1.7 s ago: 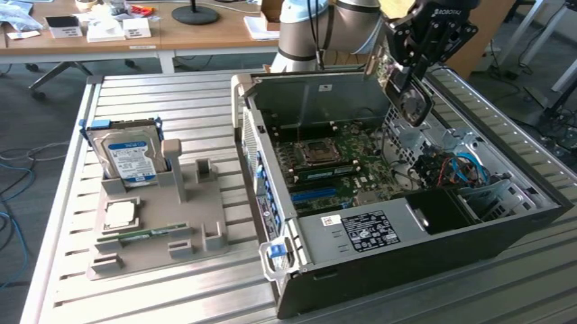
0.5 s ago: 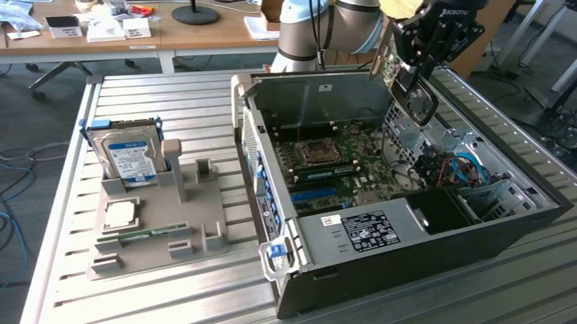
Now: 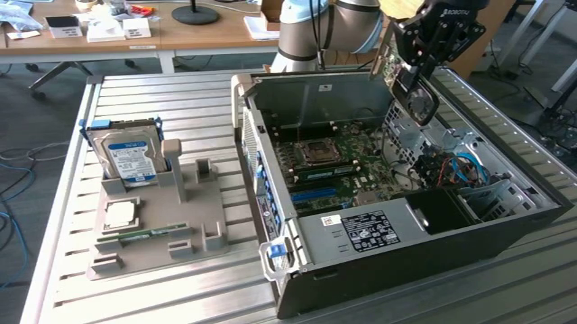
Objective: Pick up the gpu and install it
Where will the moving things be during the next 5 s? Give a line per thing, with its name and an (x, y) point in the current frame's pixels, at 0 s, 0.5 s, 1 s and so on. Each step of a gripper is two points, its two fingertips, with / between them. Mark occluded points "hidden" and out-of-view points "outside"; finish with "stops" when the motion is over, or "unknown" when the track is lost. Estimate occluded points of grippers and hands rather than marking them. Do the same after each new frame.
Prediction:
graphics card: (408, 86) (411, 85) (415, 84) (417, 84) (418, 84) (419, 84) (420, 84) (423, 83) (426, 83) stops
gripper: (419, 81)/(410, 82) (424, 81)/(414, 82) (427, 81)/(418, 82) (429, 81)/(420, 81) (430, 80)/(421, 81) (430, 80)/(421, 81) (432, 80)/(423, 81) (436, 80)/(426, 81) stops

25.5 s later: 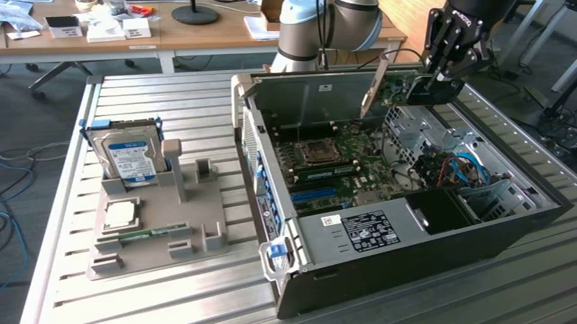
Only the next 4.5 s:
graphics card: (412, 88) (411, 88) (409, 88) (405, 89) (401, 90) (397, 91) (394, 92) (394, 93) (392, 94) (388, 95)
gripper: (428, 80)/(433, 86) (428, 80)/(433, 87) (426, 80)/(431, 87) (422, 81)/(426, 88) (418, 81)/(422, 88) (411, 82)/(415, 89) (410, 82)/(414, 89) (410, 83)/(414, 90) (409, 84)/(413, 91) (404, 85)/(408, 92)

